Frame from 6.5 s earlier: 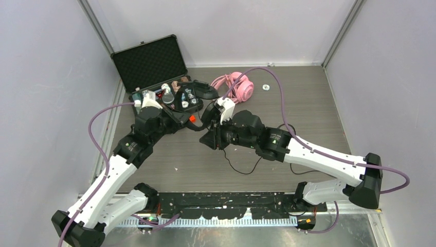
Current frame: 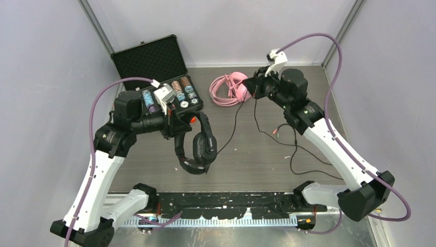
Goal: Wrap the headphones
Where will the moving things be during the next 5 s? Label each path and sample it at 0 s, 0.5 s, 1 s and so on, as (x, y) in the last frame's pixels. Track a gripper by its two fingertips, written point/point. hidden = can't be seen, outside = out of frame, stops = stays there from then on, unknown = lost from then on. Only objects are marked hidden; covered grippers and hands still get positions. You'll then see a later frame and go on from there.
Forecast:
robot's left gripper: (191, 127)/(191, 127) (177, 110)/(177, 110) (183, 107)/(184, 107) (188, 101)/(189, 101) (190, 93)/(190, 93) (196, 111)/(197, 112) (203, 140)/(203, 141) (194, 144)/(194, 144) (181, 138)/(182, 138) (182, 138)/(182, 138) (188, 138)/(189, 138)
robot's right gripper: (244, 82)/(245, 81) (245, 112)/(254, 106) (211, 148)/(212, 135) (197, 149)/(199, 137) (192, 152)/(193, 147) (210, 123)/(210, 123) (222, 96)/(222, 96) (226, 99)/(226, 99) (211, 121)/(211, 121) (204, 127)/(204, 127) (194, 126)/(194, 126)

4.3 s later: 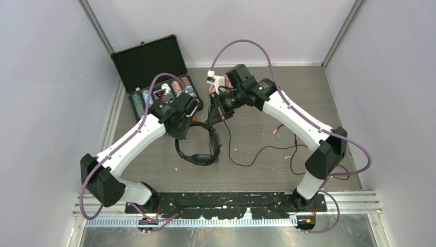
black wired headphones: (198, 143) (199, 142) (199, 140) (200, 139) (200, 138) (201, 136) (201, 135) (202, 134) (202, 132) stops
robot's left gripper: (179, 137)/(180, 137) (184, 138)/(184, 138) (187, 135)/(188, 135) (187, 134)/(188, 133) (186, 128)/(187, 127) (185, 122)/(185, 122) (186, 117)/(187, 117) (188, 114)/(188, 114) (186, 115)/(187, 115) (191, 120)/(191, 120) (191, 124)/(192, 124)
robot's right gripper: (207, 125)/(207, 125) (198, 129)/(198, 129) (192, 126)/(192, 126) (191, 125)/(191, 125) (187, 124)/(189, 124) (189, 138)/(190, 138) (200, 141)/(201, 141) (204, 139)/(208, 136) (214, 110)/(223, 106) (221, 114)/(232, 107) (212, 110)/(222, 104)

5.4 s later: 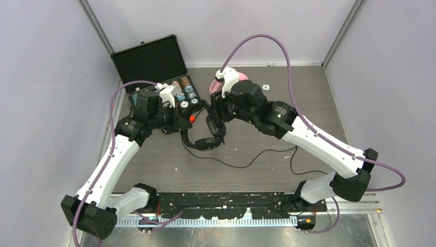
black wired headphones: (204, 128) (203, 128) (202, 127) (202, 126) (201, 126) (201, 125) (200, 124) (199, 124) stops
robot's left gripper: (191, 125)/(191, 125) (188, 122)/(189, 122) (189, 119)/(190, 119) (188, 119)/(189, 119) (187, 119)/(188, 119) (185, 120)/(185, 120) (183, 115)/(184, 115) (188, 109)/(189, 108) (190, 105)/(191, 104) (191, 103)/(191, 103) (191, 100)/(191, 100)
robot's right gripper: (210, 111)/(218, 106) (211, 110)/(221, 104) (211, 109)/(221, 104) (204, 104)/(216, 98) (202, 99)/(216, 93) (203, 101)/(216, 95) (209, 118)/(221, 108) (202, 146)/(209, 132) (190, 143)/(198, 130) (187, 143)/(190, 136) (188, 143)/(188, 143)

